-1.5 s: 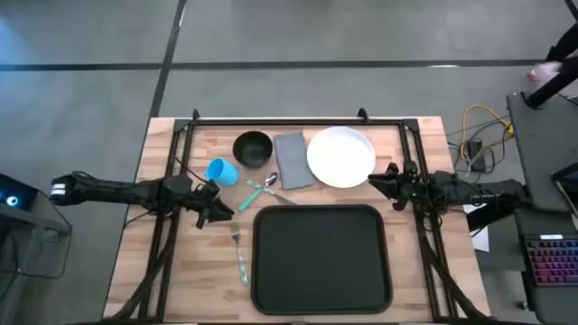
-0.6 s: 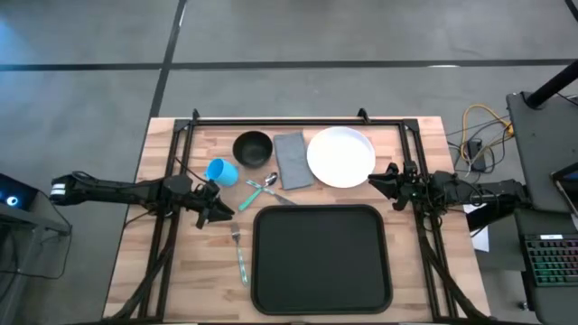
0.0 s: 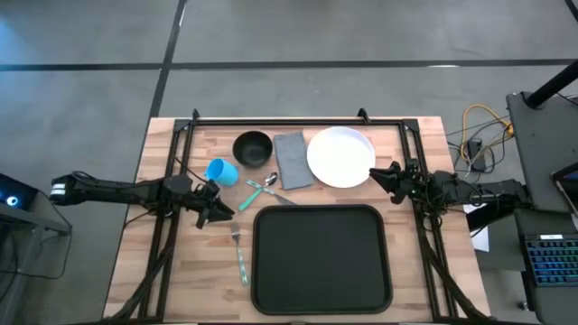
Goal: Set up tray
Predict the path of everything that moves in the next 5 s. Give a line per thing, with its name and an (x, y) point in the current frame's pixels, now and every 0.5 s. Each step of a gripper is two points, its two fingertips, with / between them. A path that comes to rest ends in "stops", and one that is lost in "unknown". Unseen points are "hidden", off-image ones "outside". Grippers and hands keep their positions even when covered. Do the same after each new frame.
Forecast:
robot's left gripper: (234, 216)/(234, 220) (235, 213)/(233, 219) (239, 192)/(238, 195) (237, 157)/(238, 159) (211, 157)/(217, 159) (221, 176)/(224, 180) (223, 175)/(226, 180) (210, 157)/(219, 165) (212, 154)/(216, 163) (218, 154)/(222, 163) (216, 166)/(216, 167)

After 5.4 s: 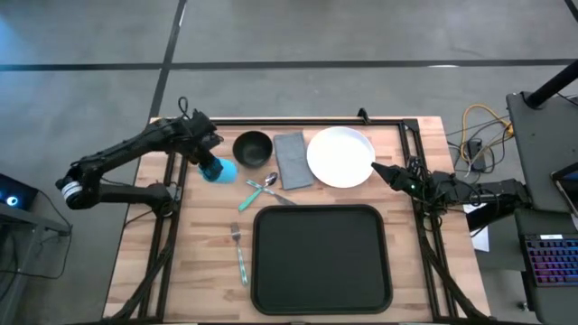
blue mug: (219, 172) (238, 190) (256, 208) (267, 221) (266, 226) (266, 230) (266, 230) (267, 228) stops
robot's left gripper: (215, 165)/(215, 165) (236, 187)/(236, 187) (249, 202)/(249, 202) (261, 220)/(261, 220) (257, 230)/(257, 230) (256, 226)/(256, 226) (259, 222)/(259, 222) (259, 221)/(260, 221) (258, 215)/(265, 217) (272, 190)/(277, 193) (270, 191)/(276, 194)
robot's right gripper: (371, 164)/(371, 164) (369, 166)/(369, 166) (366, 168)/(367, 168) (364, 173)/(365, 172) (364, 174)/(364, 173) (363, 175)/(364, 174) (363, 175)/(364, 174) (361, 180)/(362, 179) (361, 180)/(362, 178) (362, 181)/(361, 179) (356, 185)/(359, 182)

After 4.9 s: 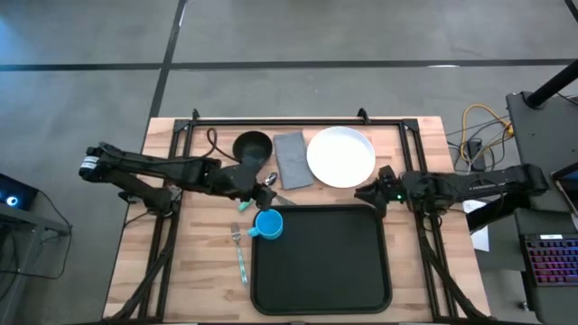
white plate: (341, 157) (341, 157) (341, 157) (341, 157) (340, 158) (339, 161) (345, 181) (351, 212) (338, 242) (328, 261) (321, 264)
robot's left gripper: (271, 190)/(276, 193) (266, 195)/(272, 198) (264, 196)/(270, 200) (263, 195)/(269, 199) (262, 195)/(268, 198) (261, 196)/(267, 200) (262, 196)/(267, 200) (266, 196)/(271, 199) stops
robot's right gripper: (354, 194)/(355, 190) (374, 162)/(379, 161) (371, 157)/(378, 155) (369, 156)/(376, 155) (370, 158)/(372, 158) (369, 158)/(369, 158) (375, 158)/(375, 158) (381, 194)/(381, 194) (360, 215)/(360, 215) (344, 231)/(344, 231) (336, 228)/(338, 223)

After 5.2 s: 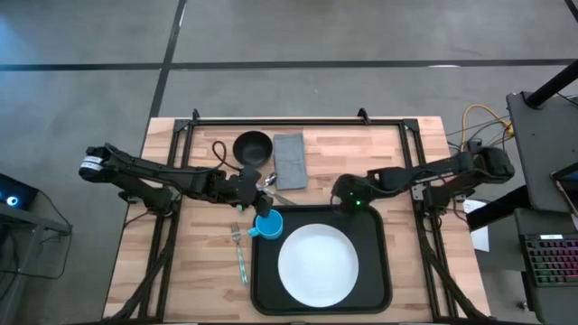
black bowl: (253, 149) (253, 149) (253, 149) (253, 149) (255, 151) (262, 153) (288, 171) (318, 207) (312, 243) (313, 257) (314, 261)
robot's left gripper: (267, 196)/(273, 199) (262, 180)/(267, 183) (254, 167)/(263, 172) (255, 163)/(263, 172) (259, 163)/(265, 171) (262, 169)/(262, 169) (296, 197)/(296, 197) (324, 234)/(324, 234) (316, 266)/(316, 266) (311, 282)/(311, 282) (310, 282)/(309, 285)
robot's right gripper: (333, 217)/(336, 211) (334, 190)/(337, 182) (340, 191)/(344, 183) (340, 191)/(344, 184) (340, 191)/(344, 184) (339, 190)/(344, 184) (354, 171)/(358, 167) (369, 168)/(373, 165) (369, 177)/(372, 173) (363, 183)/(367, 180) (361, 189)/(364, 186)

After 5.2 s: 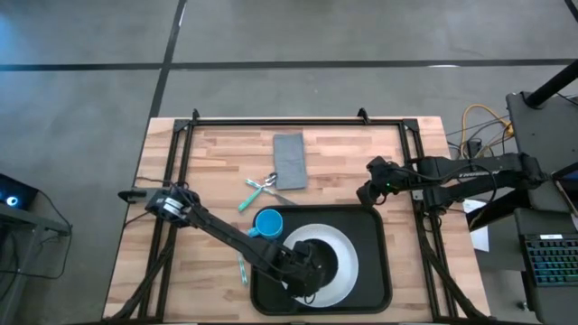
gray cloth napkin: (290, 162) (290, 162) (290, 162) (290, 162) (290, 162) (290, 162) (296, 161) (301, 161) (327, 166) (365, 192) (373, 229)
robot's left gripper: (312, 280)/(310, 287) (300, 251)/(300, 260) (278, 212)/(283, 218) (252, 189)/(258, 193) (246, 192)/(251, 194) (242, 194)/(246, 196) (242, 194)/(246, 197) (242, 193)/(247, 196) (242, 188)/(246, 191) (241, 184)/(246, 187) (241, 181)/(246, 184)
robot's right gripper: (360, 189)/(364, 186) (354, 195)/(357, 192) (342, 201)/(344, 197) (318, 199)/(319, 190) (292, 184)/(294, 175) (281, 186)/(285, 179) (290, 179)/(294, 175) (297, 175)/(297, 175) (333, 172)/(333, 171) (364, 206)/(364, 206) (364, 240)/(364, 240)

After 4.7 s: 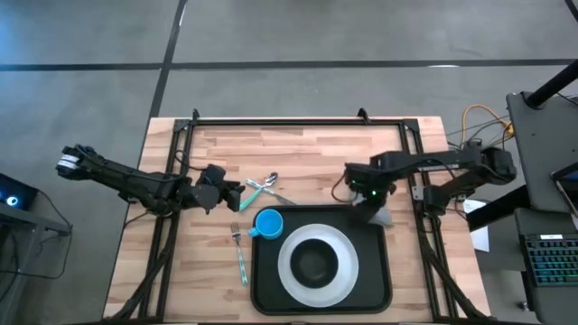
gray cloth napkin: (371, 206) (373, 240) (374, 253) (368, 256) stops
robot's left gripper: (241, 183)/(246, 186) (241, 182)/(246, 185) (241, 184)/(245, 188) (241, 184)/(246, 187) (243, 189)/(247, 193) (240, 197)/(248, 201) (231, 218)/(240, 221) (228, 243)/(238, 243) (232, 247)/(242, 247) (233, 243)/(235, 243) (230, 243)/(234, 243)
robot's right gripper: (368, 217)/(368, 217) (367, 253)/(367, 253) (369, 269)/(370, 269) (366, 285)/(368, 281) (354, 270)/(357, 263) (359, 245)/(364, 238) (359, 241)/(364, 234) (360, 233)/(366, 227) stops

